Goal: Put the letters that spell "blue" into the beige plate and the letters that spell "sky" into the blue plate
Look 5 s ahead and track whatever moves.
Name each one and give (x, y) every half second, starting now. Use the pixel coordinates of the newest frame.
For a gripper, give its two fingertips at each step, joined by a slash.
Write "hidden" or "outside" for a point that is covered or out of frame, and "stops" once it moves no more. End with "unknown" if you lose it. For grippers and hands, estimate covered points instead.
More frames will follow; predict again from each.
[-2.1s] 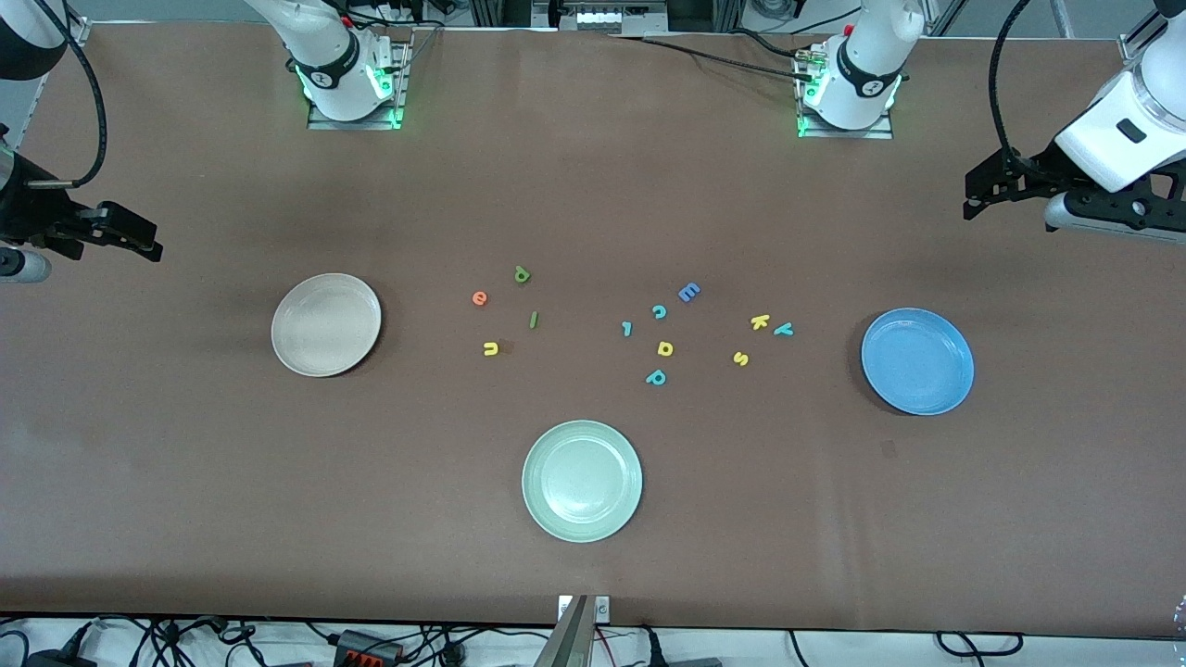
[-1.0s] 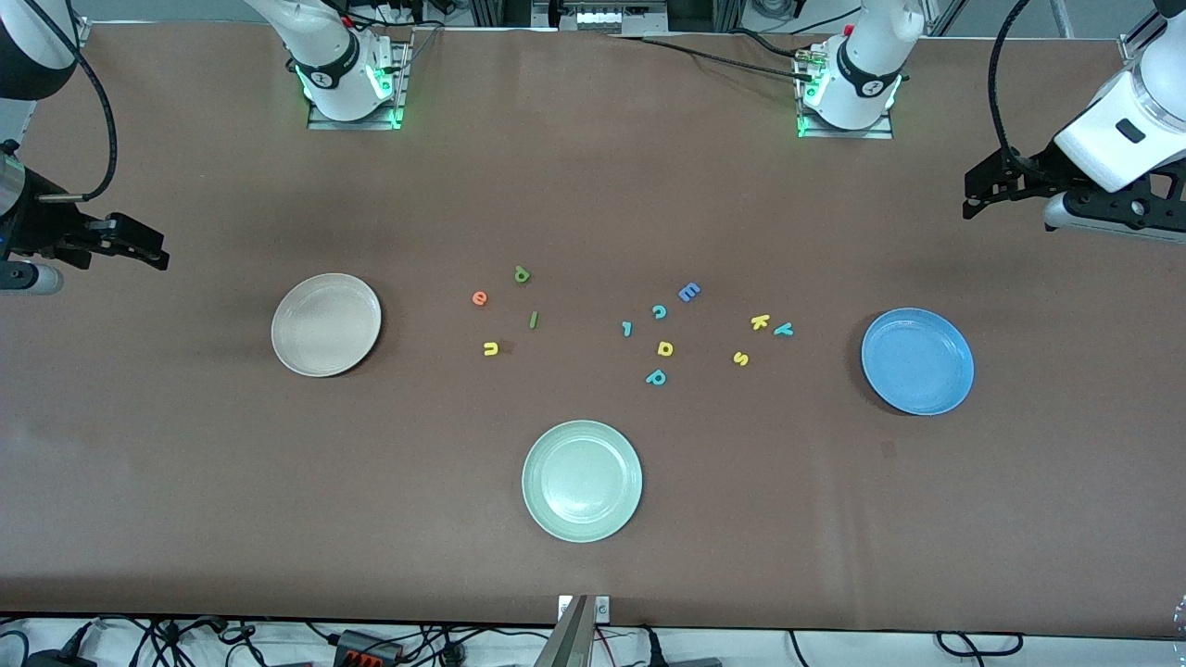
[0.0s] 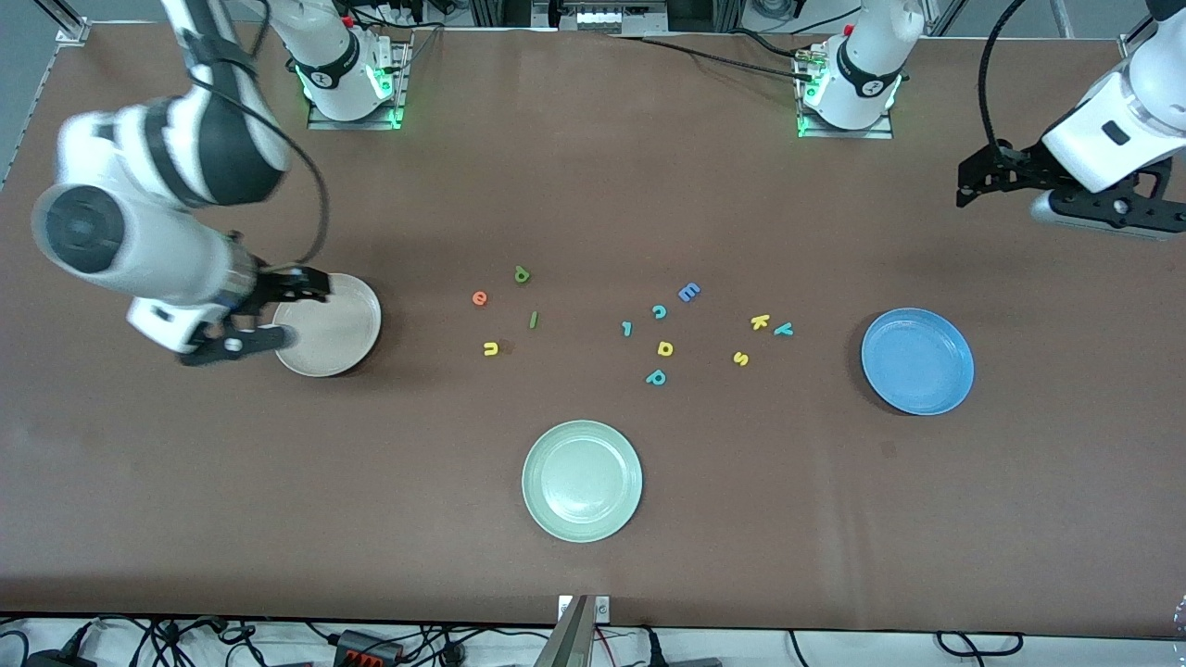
yellow letter s: (741, 358) (741, 358) (741, 358) (741, 358) (741, 358) (741, 358) hidden hidden hidden (847, 367) hidden
robot's left gripper: (962, 202)/(1034, 214) (906, 214)/(971, 230) (857, 264)/(905, 301) (810, 308)/(834, 359) (760, 323)/(764, 372) (746, 332)/(742, 376) (743, 340)/(738, 370) (741, 354)/(739, 364) (771, 357)/(769, 369) (883, 341)/(886, 353) (903, 328)/(907, 339)
robot's right gripper: (257, 308)/(318, 296) (377, 325)/(431, 315) (434, 333)/(485, 331) (457, 342)/(504, 342) (468, 340)/(510, 341) (476, 346)/(511, 346) (484, 350)/(509, 350) (487, 357)/(500, 357) (419, 350)/(434, 350) (345, 320)/(359, 319) (311, 318)/(338, 316)

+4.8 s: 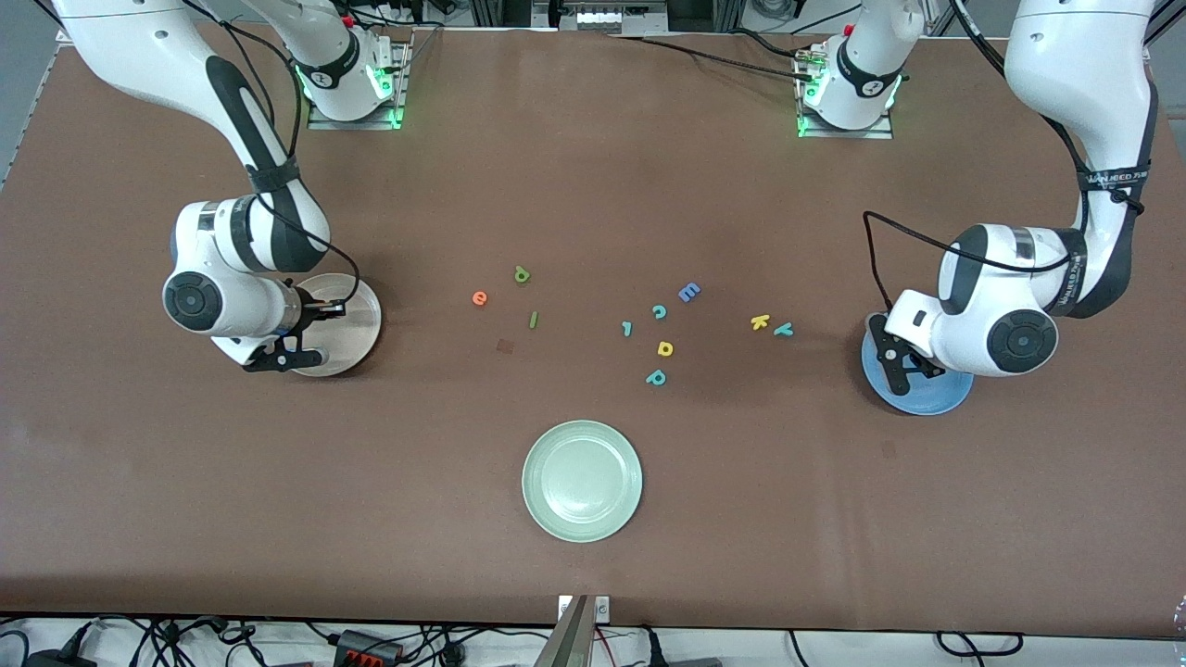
robot's left gripper: (897, 329)/(901, 340) (899, 328)/(905, 339) (887, 309)/(909, 349) (809, 301)/(818, 350) (769, 308)/(771, 345) (765, 308)/(766, 339) (761, 307)/(761, 335) (760, 319)/(760, 330) (775, 322)/(776, 334) (872, 335)/(875, 347) (892, 326)/(900, 357)
robot's right gripper: (321, 315)/(336, 313) (321, 332)/(367, 325) (421, 328)/(470, 321) (498, 311)/(545, 310) (507, 317)/(545, 320) (518, 321)/(547, 324) (525, 325)/(537, 326) (527, 326)/(533, 327) (496, 340)/(500, 341) (369, 337)/(373, 338) (339, 312)/(344, 312)

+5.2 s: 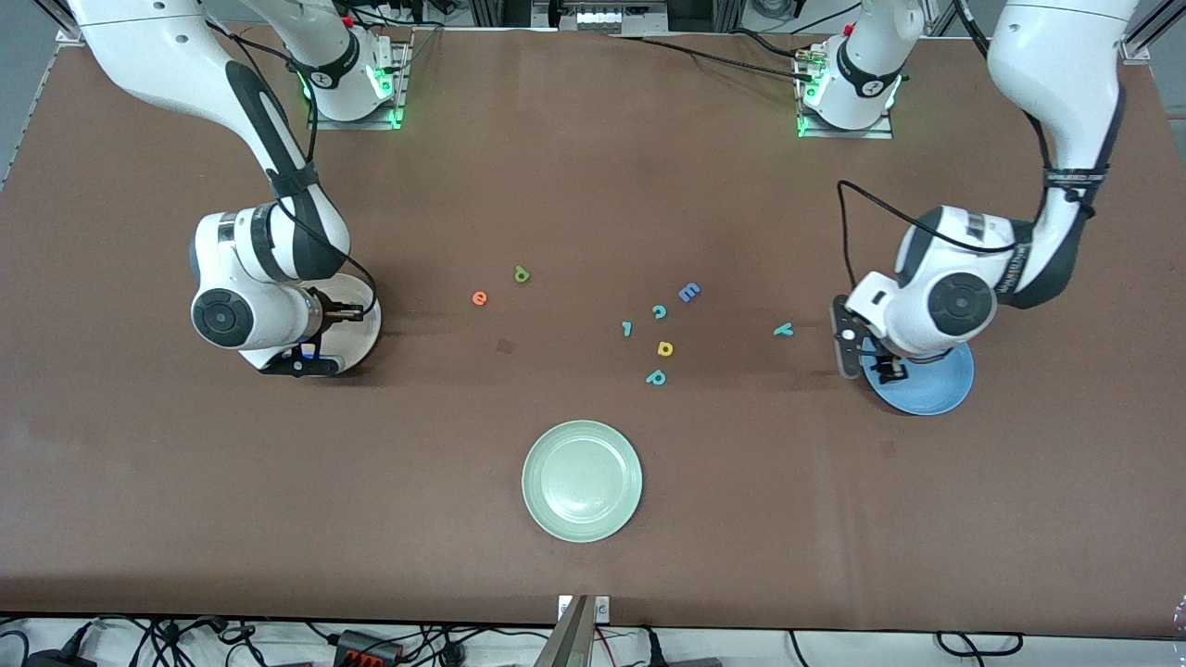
orange letter e: (480, 298) hidden hidden (480, 298) (480, 298) (480, 298) (442, 305) (395, 313) (347, 320) hidden (339, 328)
robot's left gripper: (869, 319)/(877, 364) (785, 306)/(783, 353) (791, 315)/(791, 345) (789, 315)/(790, 342) (783, 317)/(784, 338) (782, 324)/(782, 336) (817, 330)/(817, 333) (812, 323)/(813, 345) (796, 317)/(797, 342) (790, 317)/(791, 340) (789, 327)/(790, 338)
robot's right gripper: (334, 311)/(350, 312) (388, 310)/(438, 308) (457, 292)/(506, 293) (450, 291)/(496, 296) (456, 290)/(493, 296) (463, 291)/(490, 296) (470, 294)/(483, 297) (447, 306)/(460, 308) (343, 312)/(357, 314) (327, 318)/(345, 319) (352, 309)/(401, 307)

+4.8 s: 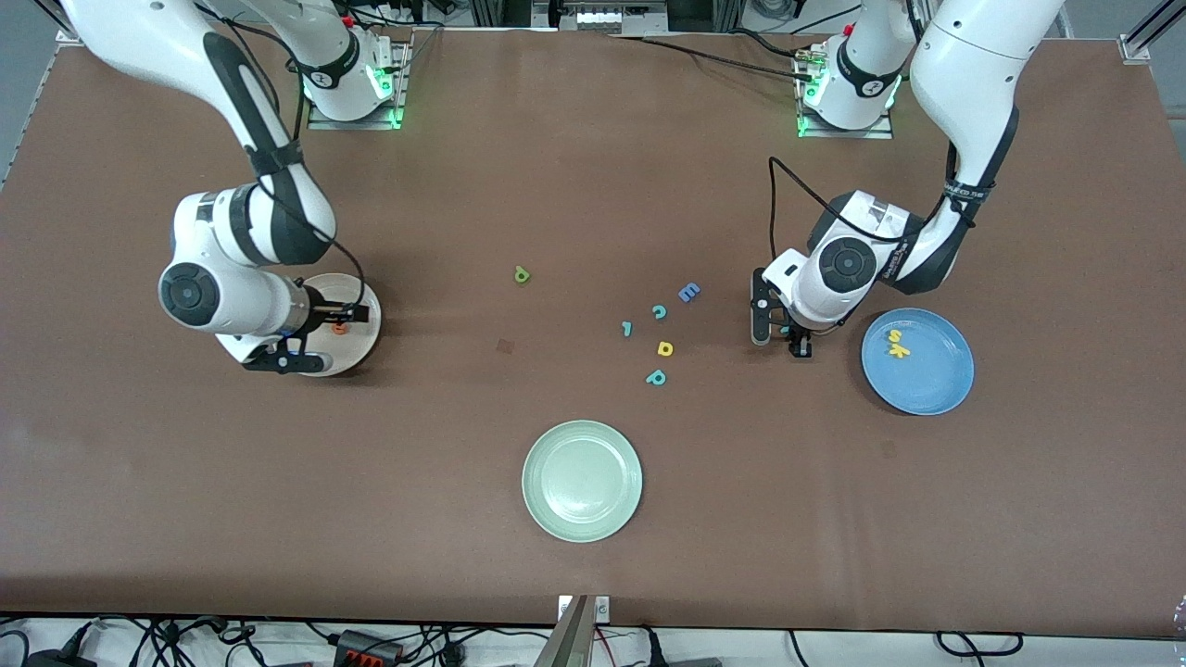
robot's left gripper: (789, 322)/(790, 339) (788, 328)/(788, 337) (789, 327)/(789, 335) (789, 327)/(790, 335) (820, 329)/(820, 336) (908, 342)/(909, 350) (908, 321)/(920, 363) (880, 297)/(922, 340) (897, 273)/(959, 302) (961, 281)/(1033, 281) (962, 265)/(1032, 262)
robot's right gripper: (319, 315)/(360, 317) (418, 297)/(466, 291) (490, 270)/(536, 266) (498, 270)/(539, 266) (509, 272)/(532, 270) (509, 274)/(530, 272) (512, 276)/(528, 275) (509, 284)/(524, 283) (434, 328)/(450, 327) (330, 333)/(347, 331) (288, 325)/(304, 322)

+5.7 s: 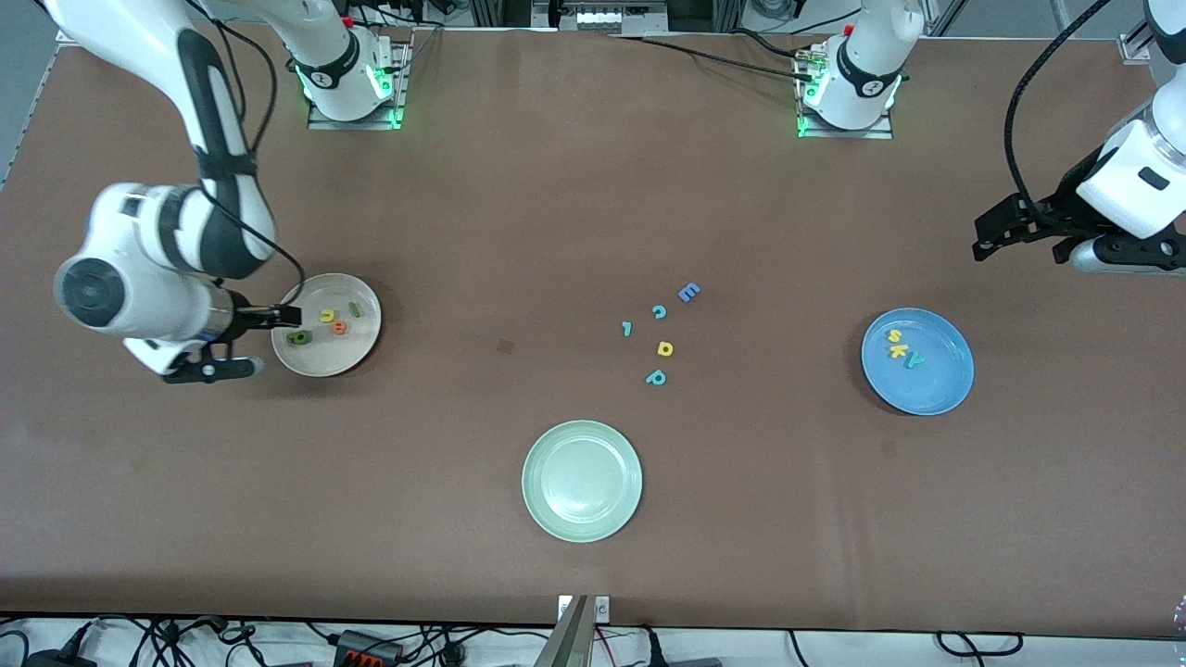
robot's right gripper: (239, 326)/(292, 322) (176, 321)/(240, 319) (115, 324)/(183, 323) (52, 300)/(124, 300) (70, 281)/(140, 283) (77, 248)/(148, 249) (82, 241)/(153, 241) (82, 240)/(152, 241) (82, 240)/(152, 241) (98, 242)/(168, 241) (103, 243)/(173, 241)

